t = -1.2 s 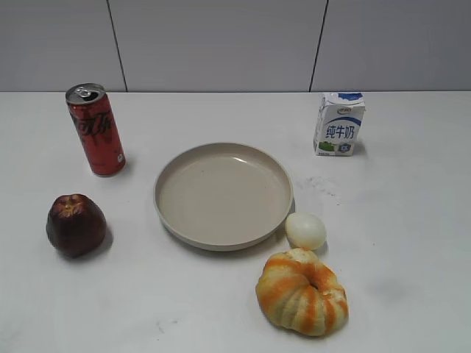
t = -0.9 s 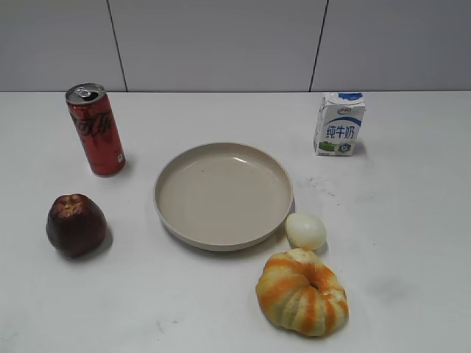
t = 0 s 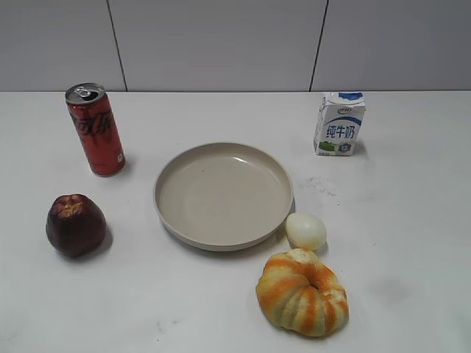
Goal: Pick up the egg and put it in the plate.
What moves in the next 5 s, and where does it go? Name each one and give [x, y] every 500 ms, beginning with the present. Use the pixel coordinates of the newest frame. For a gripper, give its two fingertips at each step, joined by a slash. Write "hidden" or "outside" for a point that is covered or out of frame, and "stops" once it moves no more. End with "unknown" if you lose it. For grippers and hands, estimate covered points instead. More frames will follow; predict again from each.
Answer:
white egg: [305, 231] [305, 231] [307, 232] [306, 212] [306, 191] [256, 158] [225, 182] [224, 198] stops
robot's right gripper: outside [360, 179]/[392, 160] [292, 220]/[320, 201] [291, 235]/[315, 219] [301, 224]/[322, 209] [234, 156]/[256, 142] [213, 187]/[235, 171] [220, 183]/[253, 162] [324, 120]/[358, 110] [440, 132]/outside outside

